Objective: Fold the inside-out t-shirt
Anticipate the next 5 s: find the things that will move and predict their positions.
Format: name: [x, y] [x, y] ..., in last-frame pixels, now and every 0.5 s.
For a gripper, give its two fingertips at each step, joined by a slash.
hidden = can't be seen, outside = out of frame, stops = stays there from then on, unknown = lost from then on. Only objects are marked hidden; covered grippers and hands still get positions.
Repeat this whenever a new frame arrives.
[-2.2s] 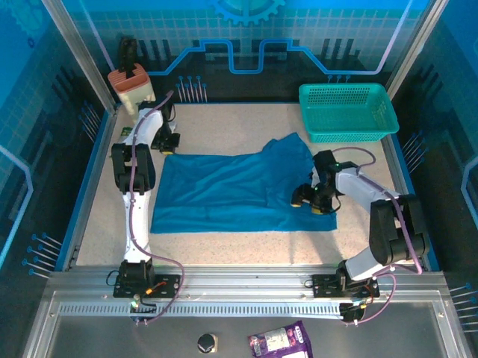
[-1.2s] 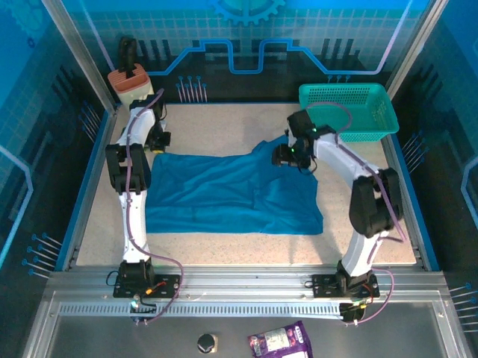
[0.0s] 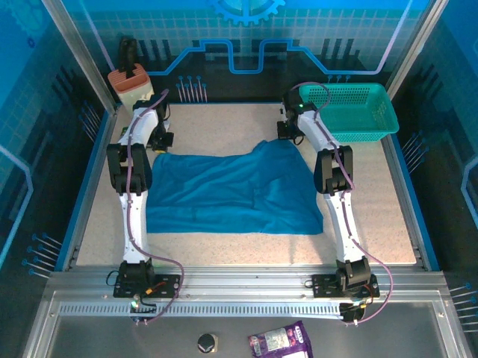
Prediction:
blue t-shirt: [236, 192] [235, 183] [232, 178] [231, 187] [231, 190] [231, 190] [231, 190] [231, 190] [231, 190] [230, 188] [229, 187]
robot's left gripper: [161, 152]/[162, 152] [158, 144]/[158, 144] [154, 145]/[154, 144] [147, 166]/[148, 166] [143, 184]/[147, 180] [153, 171]/[159, 167] [155, 167]/[162, 164] [162, 169]/[168, 166] [162, 168]/[165, 167] [159, 163]/[159, 162] [152, 159]/[153, 159]
robot's right gripper: [285, 138]/[285, 138] [295, 126]/[295, 126] [300, 133]/[300, 133] [307, 157]/[307, 157] [299, 175]/[305, 176] [279, 164]/[289, 164] [266, 180]/[276, 179] [269, 189]/[279, 187] [270, 191]/[280, 189] [274, 193]/[284, 192] [275, 192]/[285, 192]

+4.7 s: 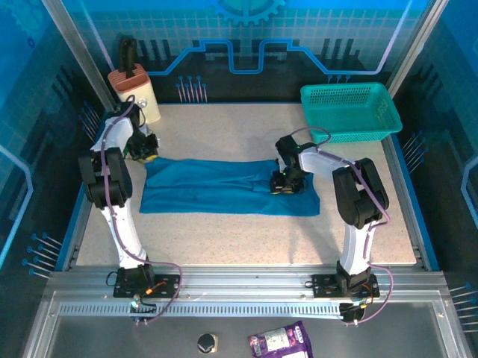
robot's left gripper: [154, 157]/[154, 157] [153, 158]/[154, 158] [156, 158]/[156, 158] [152, 150]/[152, 150] [150, 147]/[154, 146] [166, 155]/[170, 153] [169, 161]/[173, 160] [158, 177]/[158, 177] [151, 171]/[151, 171] [154, 164]/[159, 162] [166, 181]/[169, 179]
robot's right gripper: [275, 192]/[285, 192] [275, 191]/[285, 191] [278, 174]/[289, 176] [289, 181]/[299, 185] [291, 184]/[302, 188] [301, 188]/[312, 190] [301, 188]/[312, 190] [304, 190]/[315, 191] [303, 191]/[315, 191] [290, 177]/[303, 177] [275, 165]/[286, 164]

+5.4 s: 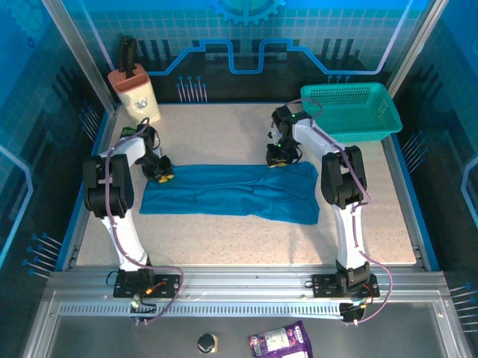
robot's left gripper: [167, 179]/[171, 177] [168, 173]/[172, 171] [185, 168]/[189, 166] [237, 168]/[242, 168] [264, 197]/[270, 198] [264, 202]/[270, 202] [265, 201]/[265, 201] [258, 212]/[258, 212] [253, 204]/[259, 203] [220, 196]/[220, 196] [197, 202]/[197, 202]
robot's right gripper: [271, 166]/[278, 166] [274, 170]/[275, 170] [265, 204]/[273, 203] [292, 182]/[303, 182] [306, 200]/[307, 200] [304, 201]/[304, 201] [306, 197]/[307, 197] [302, 219]/[312, 219] [298, 214]/[308, 217] [291, 199]/[298, 201] [297, 196]/[303, 200]

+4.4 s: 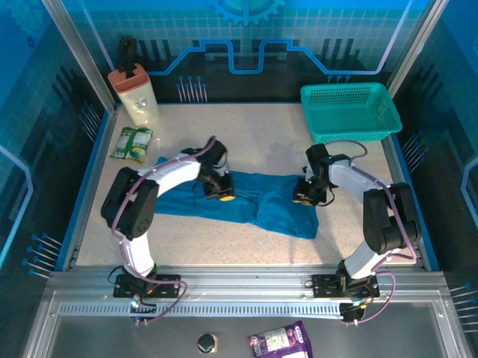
blue t-shirt: [233, 198] [235, 198] [237, 198] [237, 198] [233, 195] [229, 178] [240, 177] [243, 174] [245, 169] stops
robot's left gripper: [231, 198]/[232, 198] [197, 202]/[197, 202] [200, 201]/[201, 201] [190, 170]/[190, 169] [174, 188]/[174, 188] [190, 206]/[190, 205] [221, 219]/[223, 217] [209, 206]/[212, 204] [214, 227]/[216, 225] [215, 207]/[220, 206] [204, 214]/[209, 213]
robot's right gripper: [296, 201]/[302, 203] [295, 197]/[302, 201] [302, 194]/[309, 199] [276, 192]/[285, 195] [267, 188]/[277, 192] [254, 143]/[262, 148] [248, 127]/[255, 132] [241, 118]/[248, 124] [237, 140]/[243, 145] [243, 141]/[250, 146] [238, 180]/[248, 183]

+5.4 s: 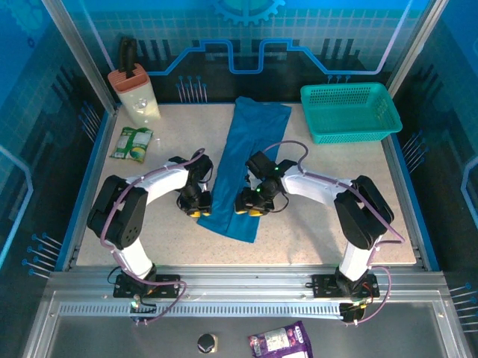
robot's left gripper: [199, 215]/[206, 215] [198, 221]/[206, 220] [197, 219]/[206, 217] [197, 224]/[205, 223] [196, 217]/[205, 216] [198, 221]/[206, 220] [200, 224]/[204, 223] [215, 206]/[215, 206] [229, 194]/[229, 194] [211, 214]/[211, 214] [207, 222]/[207, 222]
robot's right gripper: [239, 212]/[250, 214] [245, 226]/[257, 228] [247, 235]/[258, 237] [247, 236]/[258, 238] [254, 237]/[258, 238] [256, 238]/[257, 238] [256, 238]/[257, 238] [264, 226]/[265, 226] [270, 218]/[270, 218] [268, 223]/[269, 223] [262, 231]/[270, 232]

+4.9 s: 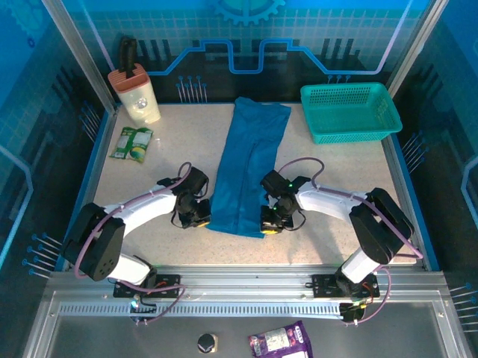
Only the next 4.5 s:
robot's left gripper: [206, 223]/[206, 223] [217, 217]/[217, 216] [221, 222]/[221, 222] [222, 223]/[222, 223] [222, 221]/[223, 221] [214, 212]/[219, 210] [219, 217]/[221, 216] [231, 230]/[233, 228] [221, 232]/[224, 229] [195, 232]/[201, 229]
robot's right gripper: [264, 231]/[267, 232] [248, 213]/[257, 214] [218, 208]/[227, 211] [218, 214]/[227, 216] [222, 215]/[222, 215] [226, 215]/[226, 215] [226, 209]/[227, 209] [227, 207]/[227, 208] [224, 207]/[225, 207] [210, 213]/[217, 214]

